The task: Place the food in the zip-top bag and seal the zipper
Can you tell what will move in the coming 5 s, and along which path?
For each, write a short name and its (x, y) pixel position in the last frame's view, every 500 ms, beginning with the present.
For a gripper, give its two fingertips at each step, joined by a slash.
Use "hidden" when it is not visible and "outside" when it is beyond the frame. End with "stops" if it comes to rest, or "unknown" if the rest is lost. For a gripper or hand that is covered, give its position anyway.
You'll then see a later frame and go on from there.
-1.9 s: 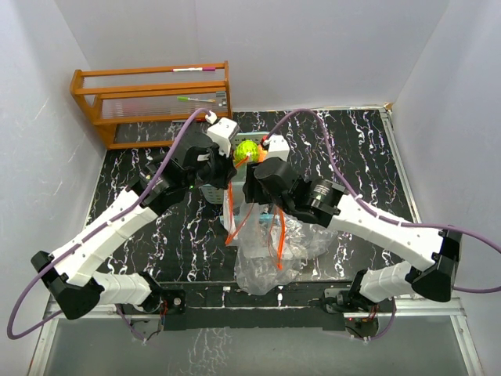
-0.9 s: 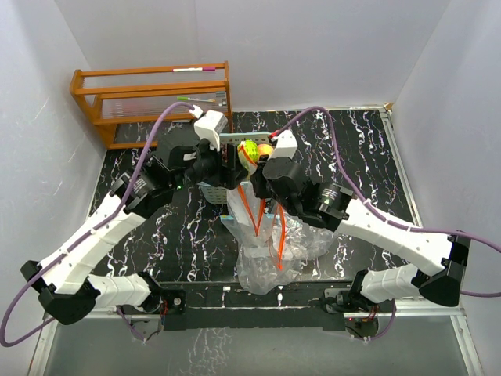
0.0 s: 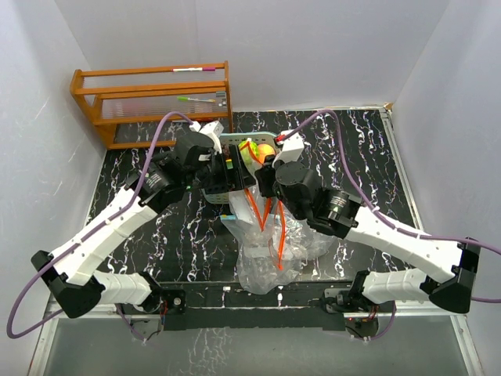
clear zip-top bag with orange zipper: (252, 200) (251, 197) (227, 194) (206, 194) (204, 194) (199, 192) (183, 190) (188, 193) (193, 193) (191, 191) (189, 189)
robot's left gripper: (233, 184)/(253, 181) (234, 190)/(235, 190) (198, 172)/(199, 172) (180, 170)/(181, 170) (168, 173)/(169, 173) (182, 169)/(183, 170) (155, 172)/(156, 172) (159, 178)/(160, 178) (165, 173)/(166, 173) stops
robot's right gripper: (256, 171)/(258, 171) (267, 169)/(269, 169) (261, 178)/(263, 178) (231, 189)/(257, 179) (224, 177)/(251, 164) (202, 180)/(228, 167) (221, 148)/(251, 138) (238, 136)/(267, 135) (231, 146)/(258, 144) (232, 150)/(260, 148) (238, 150)/(258, 149)

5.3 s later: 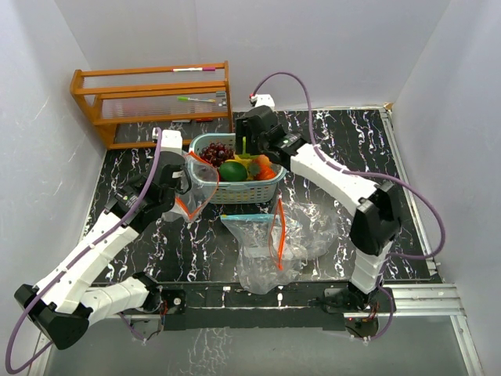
bumpy light green fruit: (248, 146) (232, 160) (215, 172) (204, 177) (195, 186) (174, 210) (171, 213) stops
robot's right gripper: (239, 144)/(260, 143) (238, 138)/(257, 132) (207, 176)/(223, 168) (192, 182)/(209, 175) (183, 171)/(208, 163) (192, 176)/(218, 166) (233, 152)/(262, 151) (243, 161)/(267, 160) (249, 168)/(268, 167) (253, 168)/(264, 167) (254, 166)/(263, 165)

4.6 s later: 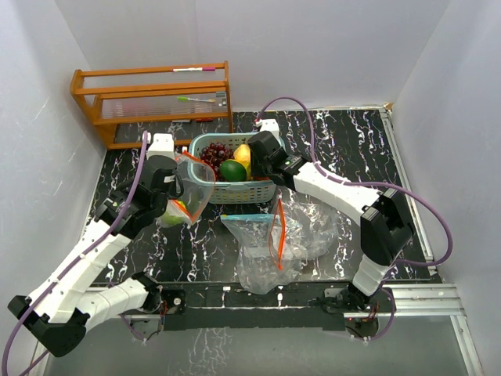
small red fruit: (259, 176) (259, 176) (259, 175) (255, 175) (230, 174) (205, 191) (193, 216) (195, 219) (193, 219) stops
robot's right gripper: (255, 167)/(262, 167) (254, 166)/(264, 164) (251, 160)/(262, 159) (256, 156)/(258, 156) (245, 146)/(247, 146) (204, 176)/(209, 173) (197, 180)/(211, 173) (244, 154)/(264, 152) (246, 168)/(263, 165) (248, 177)/(264, 174) (254, 177)/(256, 177)

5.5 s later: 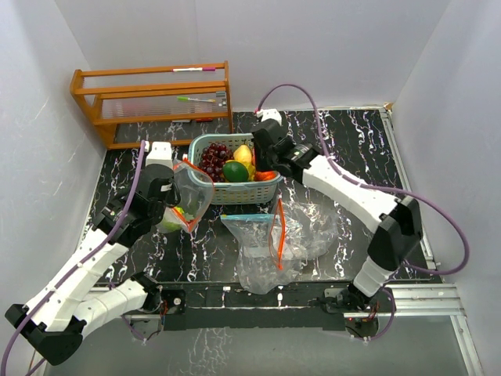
clear zip-top bag with orange zipper: (184, 197) (180, 197) (173, 195) (172, 195) (175, 195) (179, 195) (182, 195) (182, 198) (178, 202) (172, 205) (172, 205)
bumpy light green fruit: (170, 220) (167, 221) (160, 219) (159, 219) (162, 219) (167, 218) (170, 217) (167, 220) (160, 225) (153, 228) (153, 229)
small red fruit: (190, 222) (187, 221) (180, 219) (179, 219) (182, 219) (188, 219) (193, 219) hidden hidden hidden hidden
dark green avocado: (236, 172) (236, 172) (236, 172) (236, 172) (231, 162) (214, 163) (190, 190) (188, 207) (181, 212) (176, 214) (176, 214)
robot's left gripper: (164, 184)/(165, 184) (157, 183)/(158, 183) (149, 182)/(149, 182) (148, 182)/(149, 182) (150, 182)/(151, 182) (161, 180)/(162, 180) (165, 180)/(166, 180) (164, 184)/(165, 184) (152, 187)/(153, 187) (146, 189)/(147, 189) (146, 190)/(146, 190)
robot's right gripper: (258, 162)/(260, 162) (231, 169)/(257, 159) (225, 177)/(248, 164) (224, 176)/(243, 166) (228, 161)/(248, 151) (206, 170)/(220, 156) (181, 192)/(197, 179) (183, 184)/(204, 168) (205, 150)/(233, 145) (211, 153)/(236, 151) (212, 156)/(220, 156)

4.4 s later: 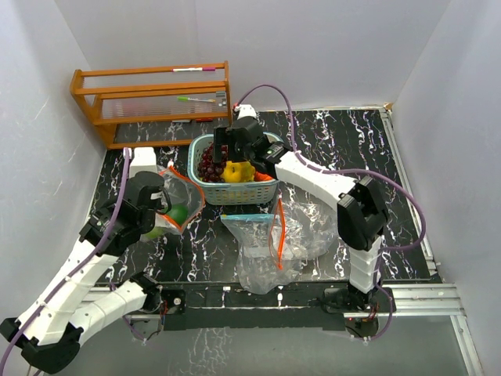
clear zip-top bag with orange zipper: (172, 204) (172, 205) (174, 205) (180, 205) (183, 204) (180, 202) (179, 202) (181, 206) (182, 215) stops
bumpy light green fruit: (153, 228) (153, 228) (156, 229) (162, 227) (166, 226) (160, 222) (156, 221) (156, 224) (160, 228) stops
dark green avocado: (176, 214) (176, 214) (178, 215) (185, 215) (190, 214) hidden hidden hidden hidden hidden hidden
large bunch of dark red grapes: (213, 163) (213, 162) (222, 152) (225, 156) (211, 172) (197, 183) (190, 192) (186, 202) (188, 212) stops
robot's left gripper: (146, 189)/(147, 189) (146, 190)/(146, 190) (148, 190)/(149, 190) (161, 188)/(161, 188) (165, 187)/(166, 187) (166, 184)/(167, 184) (165, 184)/(166, 184) (171, 183)/(172, 183) (175, 194)/(176, 194) (175, 193)/(176, 193) (173, 189)/(174, 189)
robot's right gripper: (213, 153)/(239, 151) (210, 157)/(222, 156) (222, 144)/(229, 144) (227, 142)/(233, 140) (197, 164)/(202, 161) (192, 182)/(198, 179) (176, 187)/(182, 183) (175, 199)/(188, 192) (179, 189)/(201, 176) (203, 211)/(224, 201) (207, 220)/(225, 213)

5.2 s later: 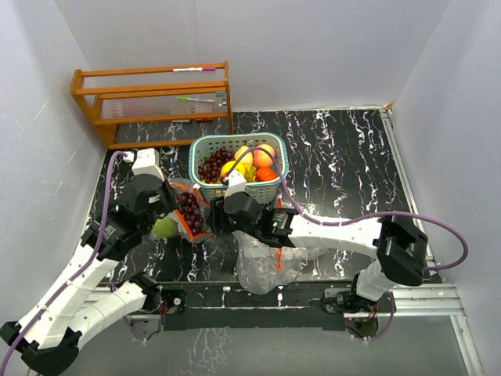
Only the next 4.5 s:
clear zip-top bag with orange zipper: (181, 213) (178, 209) (174, 204) (175, 208) (178, 214) (181, 219) (183, 223) stops
bumpy light green fruit: (164, 227) (161, 229) (156, 232) (160, 236) (165, 241) (170, 245) stops
dark green avocado: hidden hidden (175, 206) (179, 210) (184, 215) (188, 219) (192, 222) stops
large bunch of dark red grapes: (189, 212) (186, 214) (181, 216) (181, 219) (183, 222) (184, 226) (185, 228) stops
small bunch of dark red grapes: (214, 164) (214, 164) (214, 164) (214, 164) (214, 165) (213, 166) (213, 166) (214, 167) (223, 161) (230, 164)
robot's left gripper: (173, 189)/(173, 189) (172, 192)/(173, 192) (159, 192)/(160, 191) (161, 204)/(162, 204) (157, 203)/(158, 203) (159, 202)/(159, 202) (158, 202)/(159, 202) (157, 203)/(158, 203) (158, 203)/(159, 202) (165, 198)/(166, 198)
robot's right gripper: (207, 220)/(219, 216) (203, 203)/(204, 202) (202, 189)/(203, 189) (202, 207)/(221, 197) (219, 140)/(243, 137) (211, 160)/(230, 157) (209, 161)/(228, 158) (216, 160)/(219, 160) (222, 141)/(225, 140) (221, 149)/(224, 148)

